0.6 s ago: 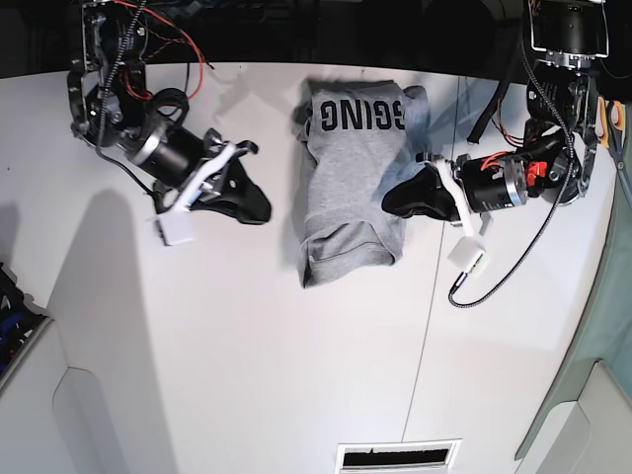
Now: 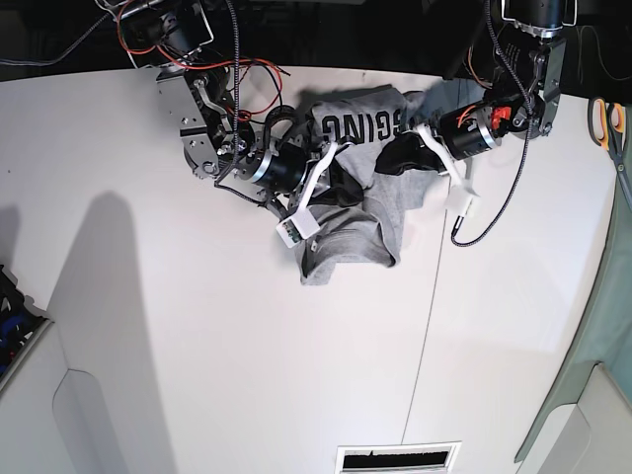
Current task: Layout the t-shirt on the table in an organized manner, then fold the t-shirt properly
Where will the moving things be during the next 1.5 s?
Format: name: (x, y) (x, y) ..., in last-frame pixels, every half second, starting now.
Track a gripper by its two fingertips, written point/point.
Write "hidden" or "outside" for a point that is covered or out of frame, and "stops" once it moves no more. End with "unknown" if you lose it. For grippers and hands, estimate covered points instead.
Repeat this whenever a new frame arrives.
robot's left gripper: (375, 157)/(375, 157) (415, 206)/(415, 205) (489, 52)/(488, 52) outside
robot's right gripper: (354, 192)/(354, 192) (362, 236)/(361, 237) (240, 105)/(240, 105) outside

